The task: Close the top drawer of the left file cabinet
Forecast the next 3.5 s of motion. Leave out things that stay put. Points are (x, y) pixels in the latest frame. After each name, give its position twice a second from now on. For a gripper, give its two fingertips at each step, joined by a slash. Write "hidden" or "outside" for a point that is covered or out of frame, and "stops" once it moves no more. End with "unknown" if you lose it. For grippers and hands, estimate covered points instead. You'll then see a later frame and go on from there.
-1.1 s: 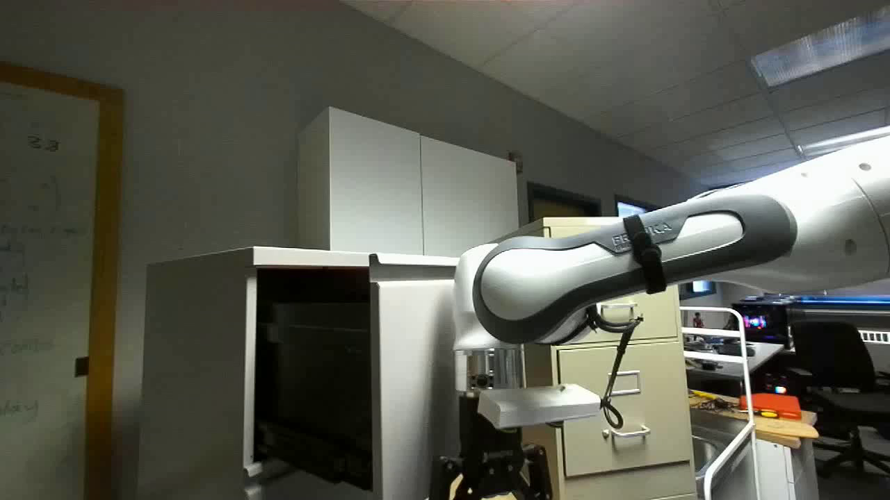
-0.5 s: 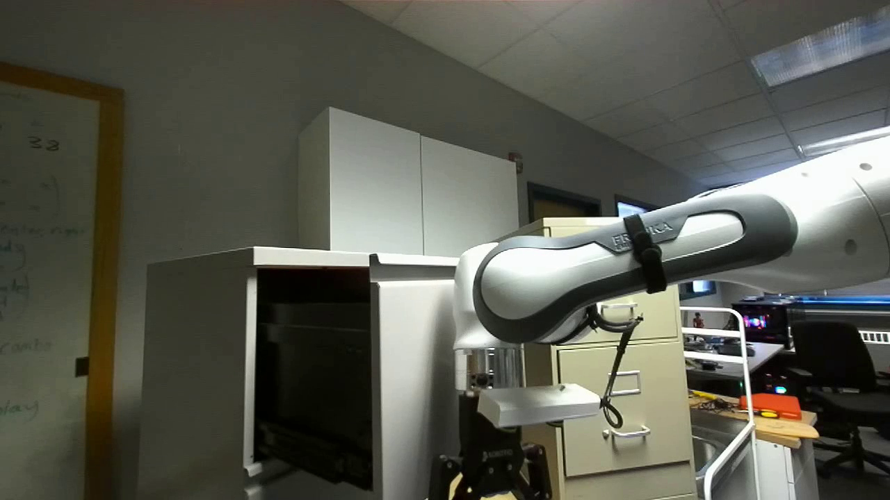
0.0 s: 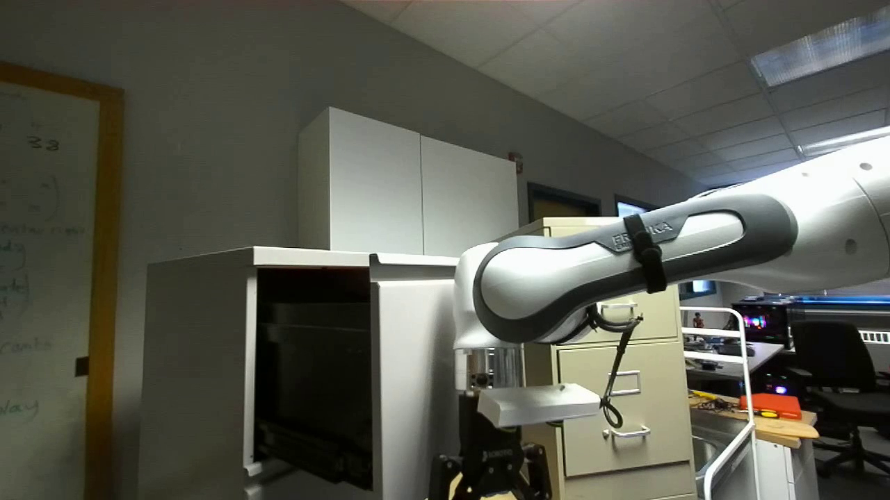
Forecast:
light gray file cabinet drawer: (389, 372) (389, 372) (389, 372) (389, 372) (382, 371) (370, 367) (357, 363) (346, 360)
gripper: outside outside outside (500, 426)/(460, 418) (448, 409)/(441, 407) (416, 395)/(413, 395) (379, 351)/(377, 351) (343, 345)/(341, 345)

